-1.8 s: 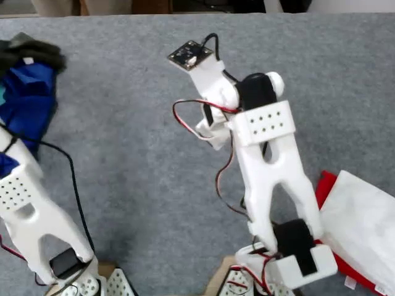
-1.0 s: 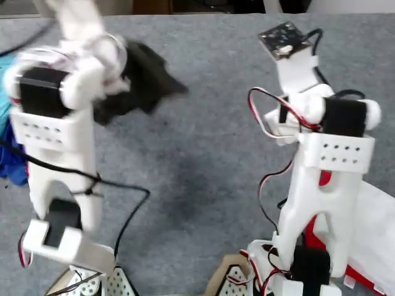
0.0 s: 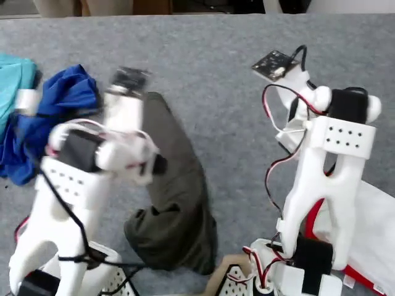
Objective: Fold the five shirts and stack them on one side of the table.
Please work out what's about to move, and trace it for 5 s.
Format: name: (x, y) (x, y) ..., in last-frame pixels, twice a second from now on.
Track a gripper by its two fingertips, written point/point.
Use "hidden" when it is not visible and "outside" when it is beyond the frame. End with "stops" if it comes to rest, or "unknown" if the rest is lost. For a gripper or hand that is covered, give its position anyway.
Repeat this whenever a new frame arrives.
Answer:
olive green printed shirt: (168, 188) (167, 187) (167, 187) (167, 187) (167, 185) (188, 148) (213, 142) (216, 138) (217, 137) (214, 137) (195, 137)
left gripper: (165, 166)/(145, 159) (101, 168)/(79, 169) (60, 183)/(41, 190) (40, 197)/(24, 207) (33, 200)/(19, 210) (39, 195)/(25, 205) (93, 162)/(73, 171) (125, 137)/(109, 142) (140, 123)/(130, 125) (132, 117)/(128, 117) (84, 114)/(79, 115)
right gripper: (286, 150)/(293, 150) (201, 196)/(206, 187) (159, 236)/(165, 220) (160, 236)/(163, 225) (172, 222)/(173, 217) (213, 153)/(217, 149) (253, 128)/(257, 126) (250, 123)/(254, 120) (249, 120)/(252, 118) (247, 120)/(251, 118) (240, 119)/(244, 116)

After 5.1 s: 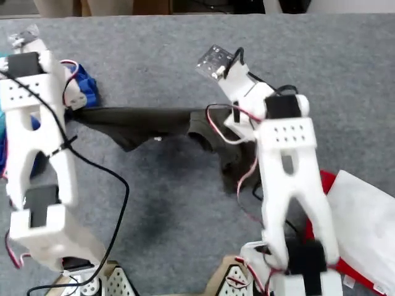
olive green printed shirt: (191, 137) (178, 167) (175, 170) (178, 156) (178, 145) (176, 141) stops
left gripper: (75, 113)/(70, 114) (71, 143)/(66, 144) (78, 145)/(73, 146) (92, 129)/(87, 131) (99, 114)/(95, 117) (103, 115)/(94, 118) (102, 128)/(88, 134) (88, 131)/(75, 139) stops
right gripper: (239, 119)/(243, 116) (235, 163)/(239, 159) (230, 165)/(234, 162) (225, 141)/(229, 138) (233, 127)/(238, 121) (243, 140)/(253, 129) (226, 174)/(240, 162) (210, 203)/(226, 191) (215, 201)/(228, 190) (217, 199)/(229, 189) (219, 197)/(230, 188)

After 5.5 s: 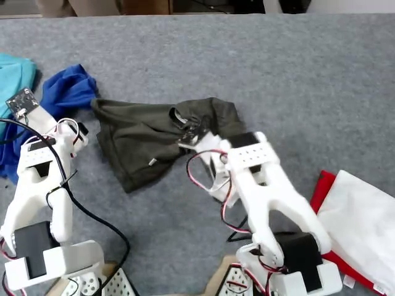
olive green printed shirt: (176, 141) (176, 141) (176, 141) (176, 141) (174, 138) (169, 131) (177, 126) (181, 125) (185, 125) stops
left gripper: (88, 131)/(75, 139) (88, 131)/(75, 139) (88, 131)/(75, 139) (88, 131)/(75, 139) (87, 130)/(75, 138) (86, 126)/(73, 134) (102, 143)/(86, 147) (120, 166)/(104, 168) (132, 171)/(118, 173) (144, 172)/(130, 171) (143, 170)/(130, 170)
right gripper: (222, 194)/(231, 187) (213, 202)/(226, 191) (215, 199)/(226, 189) (222, 192)/(226, 189) (226, 174)/(230, 172) (231, 117)/(236, 114) (250, 67)/(254, 64) (253, 67)/(257, 64) (262, 75)/(267, 74) stops

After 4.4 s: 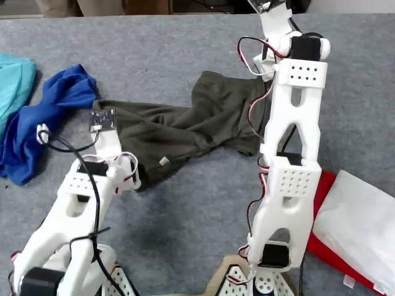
olive green printed shirt: (185, 125) (185, 125) (185, 125) (185, 125) (185, 124) (186, 121) (185, 107) (173, 97) (182, 123) (117, 180) (123, 185)
left gripper: (144, 172)/(130, 171) (143, 170)/(130, 170) (144, 172)/(134, 170) (140, 170)/(134, 169) (137, 166)/(132, 165) (136, 148)/(131, 148) (108, 82)/(102, 82) (46, 37)/(40, 38) (22, 64)/(16, 66) (30, 110)/(23, 111) (40, 120)/(35, 122)
right gripper: (262, 76)/(267, 74) (262, 76)/(267, 74) (262, 76)/(267, 74) (262, 76)/(267, 74) (262, 76)/(267, 74) (263, 77)/(267, 75) (285, 32)/(290, 30) (336, 13)/(346, 11) (385, 23)/(387, 25) (388, 3)/(394, 3) (198, 121)/(203, 112)

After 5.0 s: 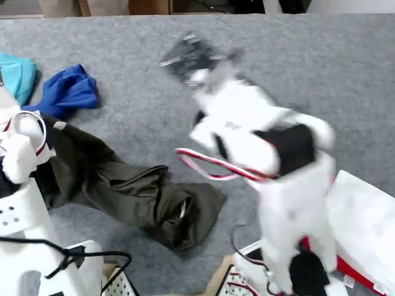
olive green printed shirt: (123, 185) (122, 186) (122, 186) (122, 186) (122, 186) (122, 186) (126, 177) (153, 151) (187, 123) (207, 123) (197, 139)
left gripper: (40, 120)/(35, 122) (36, 129)/(30, 132) (34, 135)/(28, 138) (33, 136)/(28, 139) (33, 136)/(28, 139) (32, 135)/(27, 137) (34, 126)/(29, 129) (35, 101)/(29, 103) (26, 79)/(20, 80) (21, 84)/(15, 85) (30, 101)/(24, 103)
right gripper: (198, 121)/(203, 112) (147, 162)/(162, 150) (148, 169)/(163, 159) (152, 172)/(164, 164) (155, 171)/(161, 167) (154, 164)/(158, 161) (151, 129)/(156, 126) (224, 65)/(230, 61) (331, 20)/(341, 15) (379, 9)/(389, 5) (344, 9)/(355, 5)

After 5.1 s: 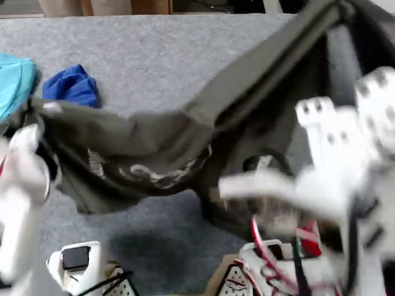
olive green printed shirt: (194, 142) (176, 120) (179, 117) (181, 130) (183, 142) (185, 151) (184, 154) stops
left gripper: (32, 105)/(26, 107) (63, 63)/(57, 65) (86, 58)/(81, 59) (93, 79)/(88, 79) (98, 103)/(93, 103) (101, 133)/(96, 133) (101, 147)/(96, 147) (104, 162)/(99, 162) (101, 172)/(96, 172) (103, 172)/(95, 171) (107, 168)/(90, 166)
right gripper: (335, 9)/(346, 4) (235, 12)/(241, 9) (227, 12)/(233, 9) (237, 40)/(243, 37) (247, 67)/(251, 64) (252, 98)/(257, 95) (259, 155)/(263, 152) (257, 197)/(262, 194) (269, 207)/(274, 203) (268, 212)/(275, 205) (267, 213)/(278, 202)

